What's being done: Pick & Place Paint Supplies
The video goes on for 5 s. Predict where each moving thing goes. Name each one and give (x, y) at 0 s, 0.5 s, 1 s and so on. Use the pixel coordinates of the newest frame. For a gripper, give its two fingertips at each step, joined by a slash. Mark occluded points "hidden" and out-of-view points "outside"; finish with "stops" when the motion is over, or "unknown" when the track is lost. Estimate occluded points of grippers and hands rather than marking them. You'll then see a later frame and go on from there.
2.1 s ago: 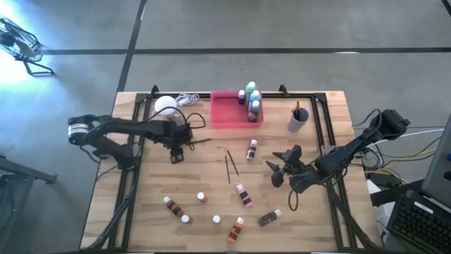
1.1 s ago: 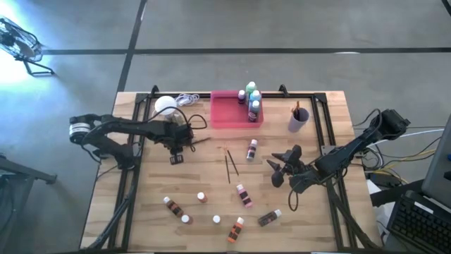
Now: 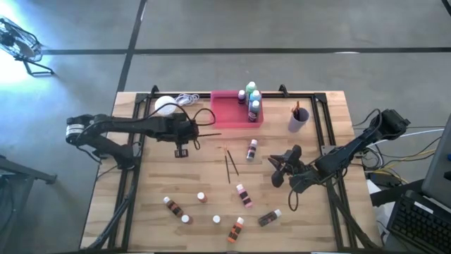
thin dark paintbrush: (206, 135) (216, 145) (227, 154) (236, 160) (238, 167) (244, 175) (249, 177) (254, 177) (259, 177) stops
robot's left gripper: (187, 136)/(187, 136) (210, 139)/(210, 139) (222, 143)/(222, 143) (234, 149)/(234, 149) (238, 154)/(238, 154) (244, 164)/(244, 164) (253, 167)/(252, 167) (260, 167)/(260, 167) stops
robot's right gripper: (268, 158)/(270, 157) (268, 158)/(270, 157) (267, 159)/(270, 156) (261, 162)/(264, 158) (260, 161)/(263, 155) (258, 172)/(258, 161) (257, 169)/(258, 158) (257, 168)/(258, 159) (257, 168)/(258, 159) (257, 165)/(258, 161) (257, 162)/(257, 162)

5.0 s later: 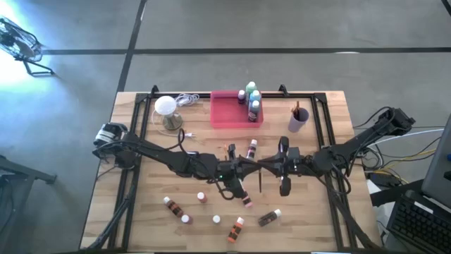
thin dark paintbrush: (260, 176) (260, 177) (259, 175) (273, 154) (297, 122) (307, 110) hidden hidden hidden hidden hidden
robot's left gripper: (261, 167)/(261, 166) (261, 167)/(261, 166) (262, 169)/(259, 165) (256, 149)/(252, 150) (237, 119)/(238, 129) (232, 117)/(235, 128) stops
robot's right gripper: (257, 162)/(257, 162) (257, 162)/(257, 162) (257, 163)/(257, 163) (270, 141)/(270, 141) (300, 112)/(300, 112) (309, 97)/(309, 97) (315, 90)/(315, 90) (310, 86)/(310, 86) (302, 89)/(302, 89) (300, 97)/(300, 97) (299, 102)/(299, 102)

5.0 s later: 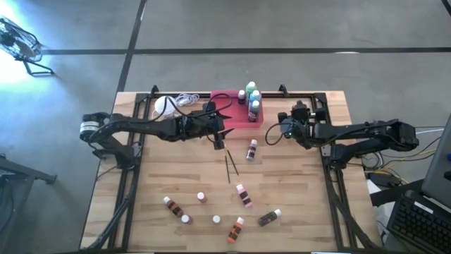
robot's left gripper: (232, 117)/(234, 128) (232, 117)/(234, 128) (232, 117)/(234, 128) (231, 117)/(234, 128) (232, 122)/(236, 131) (238, 133)/(243, 140) (247, 138)/(253, 145) (250, 143)/(256, 150) (247, 144)/(254, 150) (248, 147)/(254, 153) (249, 153)/(256, 160)
robot's right gripper: (299, 102)/(299, 102) (298, 102)/(299, 102) (296, 95)/(304, 94) (290, 94)/(299, 90) (281, 119)/(286, 115) (290, 113)/(294, 111) (294, 112)/(299, 109) stops

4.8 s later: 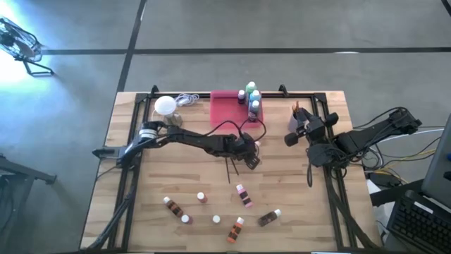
robot's left gripper: (248, 150)/(254, 155) (250, 153)/(256, 160) (251, 154)/(255, 159) (253, 155)/(256, 160) (253, 155)/(256, 160) (251, 156)/(255, 162) (251, 155)/(255, 162) (251, 156)/(254, 162) (253, 154)/(255, 161) (254, 147)/(255, 154) (247, 132)/(249, 140)
robot's right gripper: (296, 111)/(301, 109) (295, 112)/(302, 108) (295, 112)/(302, 108) (296, 111)/(300, 109) (297, 111)/(300, 109) (296, 111)/(301, 109) (295, 112)/(302, 108) (294, 112)/(302, 108) (295, 111)/(301, 109) (289, 116)/(295, 113) (278, 126)/(285, 120)

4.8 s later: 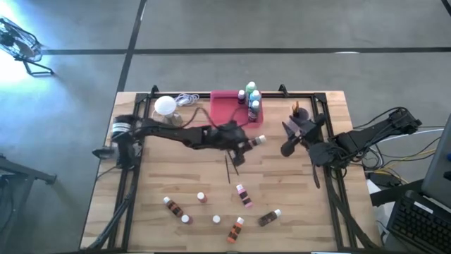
lavender paint bottle with white cap: (255, 143) (251, 140) (246, 137) (245, 138) (245, 139) (245, 140) (245, 139) (245, 139) (245, 136) (247, 132) (252, 116)
robot's left gripper: (250, 140)/(252, 147) (245, 129)/(246, 137) (245, 134)/(244, 142) (245, 135)/(244, 144) (245, 137)/(244, 146) (245, 137)/(244, 146) (245, 137)/(244, 145) (245, 137)/(244, 146) (245, 134)/(244, 143) (244, 129)/(243, 145) (222, 107)/(228, 122)
robot's right gripper: (283, 122)/(289, 117) (266, 135)/(272, 127) (259, 148)/(262, 137) (255, 146)/(260, 132) (249, 143)/(255, 129) (247, 140)/(253, 129) (247, 138)/(251, 130) (247, 138)/(250, 132) (248, 136)/(251, 131) (249, 131)/(252, 126) (253, 115)/(257, 111)

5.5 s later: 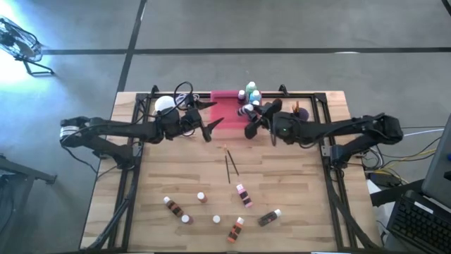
lavender paint bottle with white cap: (245, 110) hidden hidden hidden hidden hidden hidden hidden hidden hidden (230, 105)
robot's right gripper: (246, 109)/(249, 105) (233, 104)/(237, 100) (229, 97)/(233, 94) (227, 95)/(230, 92) (227, 94)/(231, 91) (228, 95)/(232, 92) (229, 94)/(232, 92) (228, 95)/(234, 90) (229, 94)/(233, 91) (226, 92)/(229, 89) (249, 85)/(252, 82)

